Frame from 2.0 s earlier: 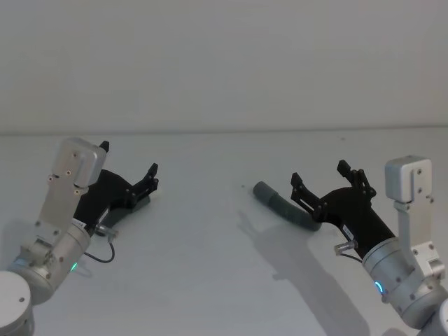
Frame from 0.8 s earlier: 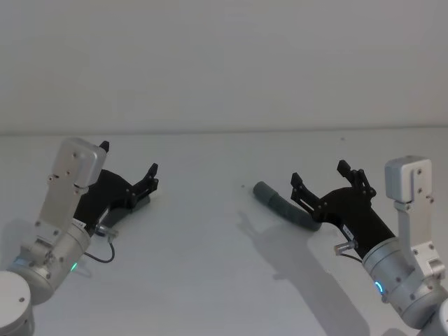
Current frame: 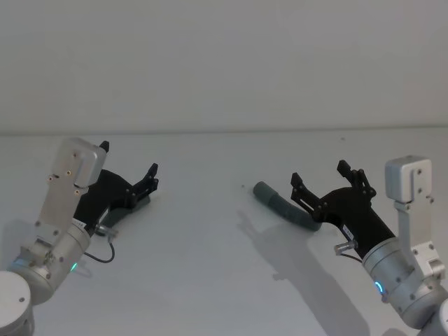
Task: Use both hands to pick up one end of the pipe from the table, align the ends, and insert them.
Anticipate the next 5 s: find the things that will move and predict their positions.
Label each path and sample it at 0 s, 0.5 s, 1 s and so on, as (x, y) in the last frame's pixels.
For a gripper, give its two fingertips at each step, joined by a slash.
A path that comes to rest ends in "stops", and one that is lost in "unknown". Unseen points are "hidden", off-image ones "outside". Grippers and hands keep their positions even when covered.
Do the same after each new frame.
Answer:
robot's left gripper: (109, 144)/(154, 166) (109, 143)/(154, 166) (128, 139)/(168, 164) (136, 146)/(169, 171) (127, 159)/(161, 182) (121, 166)/(156, 187) (117, 181)/(151, 200) (119, 186)/(152, 205) (117, 192)/(150, 212) (113, 196)/(146, 216) (115, 198)/(143, 215)

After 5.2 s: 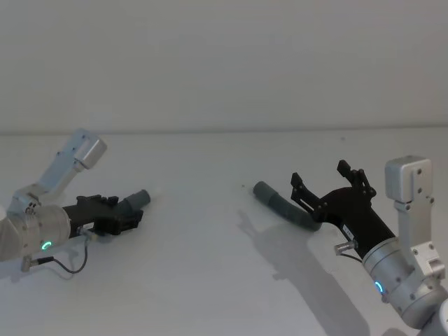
gray hose with white connector: (127, 207) (128, 207) (128, 207) (131, 204) (139, 197) (153, 184) (167, 181) (169, 188) (169, 192) stops
robot's left gripper: (117, 200)/(140, 214) (123, 204)/(132, 210) (123, 204)/(132, 210) (123, 203)/(133, 209) (135, 192)/(144, 199) (151, 179)/(159, 188) (166, 175)/(170, 186) (168, 181)/(170, 193) (169, 186)/(170, 198) stops
robot's right gripper: (294, 176)/(340, 162) (294, 176)/(340, 162) (294, 176)/(340, 162) (294, 176)/(340, 162) (294, 176)/(340, 162) (294, 176)/(340, 162) (294, 176)/(340, 162) (294, 176)/(340, 162) (294, 176)/(340, 162) (294, 179)/(338, 164) (279, 194)/(319, 171)

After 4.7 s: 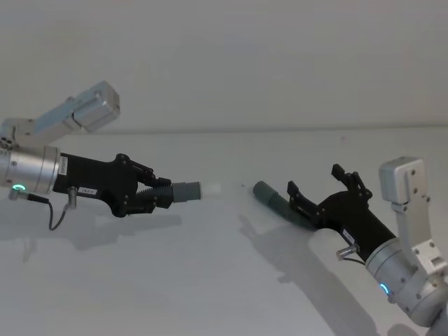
robot's right gripper: (290, 184)/(334, 166) (270, 198)/(307, 172) (253, 195)/(281, 164) (254, 197)/(281, 167) (263, 214)/(291, 185) (264, 207)/(292, 180) (266, 201)/(295, 177) (261, 204)/(289, 181) (261, 211)/(288, 187) (261, 212)/(286, 189) (267, 207)/(280, 195)

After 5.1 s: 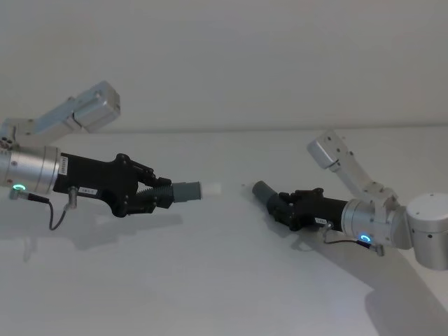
gray corrugated hose: (284, 209) (283, 208) (283, 208) (283, 208) (294, 200) (321, 185) (338, 173) (335, 178) (317, 194) (298, 201) (281, 202)
robot's right gripper: (268, 206)/(279, 196) (271, 204)/(277, 198) (271, 204)/(277, 198) (271, 204)/(277, 198) (283, 197)/(289, 191) (311, 183)/(318, 175) (328, 171)/(333, 161) (326, 180)/(329, 167) (302, 201)/(303, 188) (282, 211)/(282, 198) (268, 210)/(267, 197)

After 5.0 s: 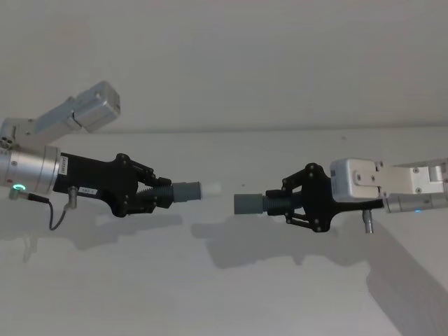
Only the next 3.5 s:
gray corrugated hose: (281, 202) (276, 197) (273, 194) (270, 190) (267, 187) (265, 184) (263, 181) (262, 180)
robot's right gripper: (268, 210)/(267, 197) (263, 205)/(261, 191) (261, 202)/(259, 189) (258, 196)/(257, 183) (254, 194)/(253, 181) (251, 193)/(250, 180) (250, 189)/(248, 176) (249, 187)/(248, 174)

